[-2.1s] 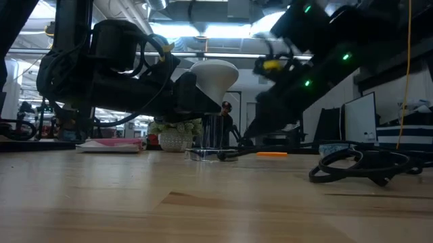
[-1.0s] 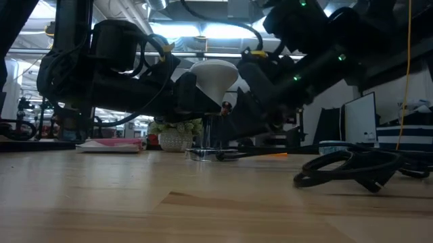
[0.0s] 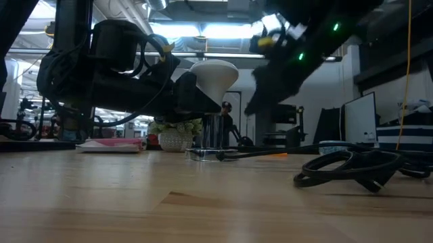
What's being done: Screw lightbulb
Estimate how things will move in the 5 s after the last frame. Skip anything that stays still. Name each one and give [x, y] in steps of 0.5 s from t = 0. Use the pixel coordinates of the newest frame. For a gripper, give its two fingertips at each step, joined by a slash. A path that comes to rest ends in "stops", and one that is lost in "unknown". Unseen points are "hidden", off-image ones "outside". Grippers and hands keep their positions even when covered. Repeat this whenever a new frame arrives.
black power cord with plug and switch: [359, 167] [357, 166] [349, 168] [337, 171] [325, 169] [325, 169] [323, 169] [315, 171] [303, 171] [303, 171] [284, 173]
robot's right gripper: [246, 104]/[252, 103] [234, 145]/[240, 143] [234, 152]/[239, 151] [209, 119]/[213, 125] [225, 96]/[231, 95] [227, 135]/[233, 132] [228, 147]/[234, 143] [220, 141]/[229, 144] [233, 110]/[238, 109] [233, 141]/[237, 140] [234, 151]/[237, 149]

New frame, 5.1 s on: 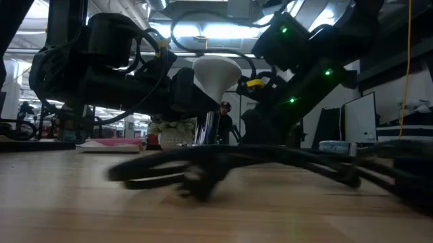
white lightbulb: [216, 83] [212, 84] [235, 82] [252, 82] [251, 81] [247, 79] [250, 81] [253, 84] stops
chrome lamp socket base: [205, 139] [208, 140] [222, 136] [233, 135] [236, 135] [245, 134] [248, 136] [251, 139] stops
black power cord with plug and switch: [281, 173] [260, 182] [264, 184] [264, 184] [266, 185] [274, 186] [272, 186] [271, 187] [268, 187] [263, 187] [259, 187]
robot's left gripper: [211, 113]/[218, 110] [211, 114]/[218, 111] [230, 111]/[239, 108] [244, 105]/[254, 102] [246, 99]/[255, 95] [247, 97]/[256, 93] [251, 109]/[260, 106] [251, 113]/[261, 111] stops
robot's right gripper: [233, 151]/[236, 149] [238, 136]/[241, 133] [267, 104]/[269, 101] [284, 109]/[287, 105] [293, 111]/[294, 106] [319, 101]/[319, 96] [310, 93]/[313, 91] [287, 116]/[290, 115] [274, 145]/[279, 147] [270, 147]/[275, 150] [275, 150]/[280, 153]

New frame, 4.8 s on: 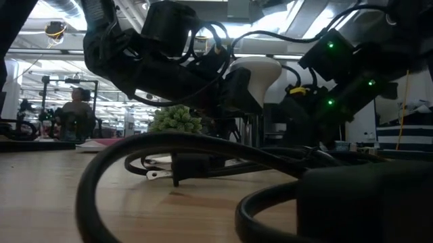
white lightbulb: [255, 84] [256, 83] [256, 84] [254, 84] [254, 84] [254, 84] [253, 84] [252, 83] [249, 80] stops
chrome lamp socket base: [252, 140] [250, 140] [249, 140] [248, 140] [248, 140] [248, 140] [248, 140] [245, 140] [241, 140] stops
black power cord with plug and switch: [260, 187] [257, 187] [236, 187] [220, 187] [220, 187] [218, 187] [217, 187] [209, 187] [195, 187] stops
robot's left gripper: [250, 115]/[259, 113] [249, 116]/[259, 115] [248, 116]/[257, 115] [248, 115]/[258, 114] [248, 115]/[258, 114] [248, 115]/[258, 113] [248, 114]/[258, 112] [245, 114]/[256, 113] [239, 121]/[250, 119] stops
robot's right gripper: [275, 150]/[279, 153] [276, 148]/[281, 152] [276, 148]/[281, 152] [272, 139]/[278, 142] [266, 127]/[271, 129] [273, 128]/[275, 131] [261, 147]/[264, 150] [261, 147]/[265, 151] [271, 144]/[274, 149] [267, 127]/[269, 131] [264, 114]/[268, 117]

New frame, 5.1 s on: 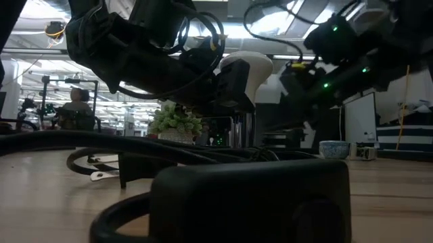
white lightbulb: [246, 80] [246, 80] [243, 80] [245, 77] [242, 76] [239, 77] [236, 78] [234, 78] [232, 78] stops
chrome lamp socket base: [242, 140] [242, 140] [241, 140] [240, 140] [239, 140] [235, 140] [233, 141] [232, 141] [231, 141] stops
black power cord with plug and switch: [193, 187] [193, 187] [191, 187] [186, 188] [187, 187] [173, 186] [152, 185] [131, 184] [110, 181] [90, 174] [69, 167]
robot's left gripper: [239, 119]/[250, 118] [239, 119]/[251, 117] [236, 118]/[248, 116] [236, 117]/[248, 115] [233, 117]/[245, 115] [230, 116]/[242, 115] [227, 116]/[238, 115] stops
robot's right gripper: [262, 118]/[266, 121] [244, 139]/[247, 143] [248, 149]/[252, 153] [253, 152]/[257, 158] [260, 143]/[264, 149] [264, 140]/[267, 147] [263, 138]/[266, 145] [263, 100]/[266, 104] [246, 129]/[249, 133] [250, 142]/[252, 148] [254, 140]/[256, 147]

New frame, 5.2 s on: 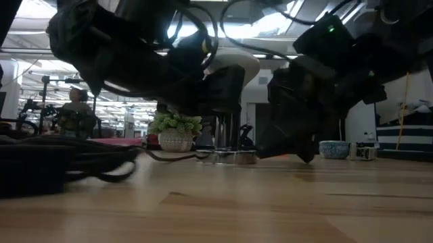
white lightbulb: [230, 78] [229, 78] [235, 81] [254, 78] [266, 81] [268, 86] [265, 86] [261, 85] [257, 85] [254, 85] [251, 86]
chrome lamp socket base: [227, 141] [227, 140] [233, 138] [252, 131] [267, 135] [268, 141] [264, 141] [260, 141] [255, 140] [252, 140] [250, 140]
black power cord with plug and switch: [61, 164] [51, 158] [59, 157] [86, 154] [101, 152] [100, 153] [99, 152] [100, 152] [100, 151] [105, 150] [112, 148]
robot's left gripper: [224, 114]/[236, 114] [223, 114]/[235, 114] [229, 113]/[241, 110] [253, 99]/[264, 95] [264, 115]/[275, 111] [267, 116]/[278, 113] [260, 116]/[271, 114] [255, 118]/[266, 116] [249, 118]/[261, 116] stops
robot's right gripper: [256, 135]/[257, 144] [247, 114]/[248, 121] [269, 94]/[272, 97] [277, 101]/[280, 104] [282, 124]/[285, 126] [273, 150]/[276, 153] [276, 152]/[278, 155] [276, 153]/[280, 157] [275, 151]/[279, 156] [274, 149]/[278, 154] [273, 138]/[275, 144]

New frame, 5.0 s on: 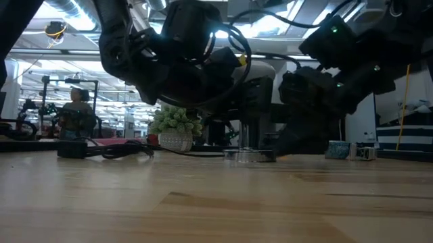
black power cord with plug and switch: [112, 148] [111, 148] [111, 148] [111, 148] [111, 148] [112, 148] [113, 148] [113, 148] [114, 148] [120, 148] [132, 148]
robot's left gripper: [246, 118]/[258, 117] [249, 117]/[262, 115] [249, 117]/[262, 115] [250, 117]/[262, 115] [250, 117]/[263, 115] [253, 115]/[265, 112] [252, 115]/[265, 113] [249, 114]/[262, 113] [248, 114]/[261, 112] [247, 114]/[260, 112] [243, 115]/[256, 114]
robot's right gripper: [273, 138]/[275, 144] [274, 101]/[276, 107] [277, 105]/[279, 110] [275, 105]/[278, 108] [279, 121]/[282, 123] [268, 134]/[271, 138] [265, 142]/[268, 147] [270, 143]/[274, 150] [269, 142]/[273, 149] [269, 141]/[274, 148] [278, 136]/[283, 146]

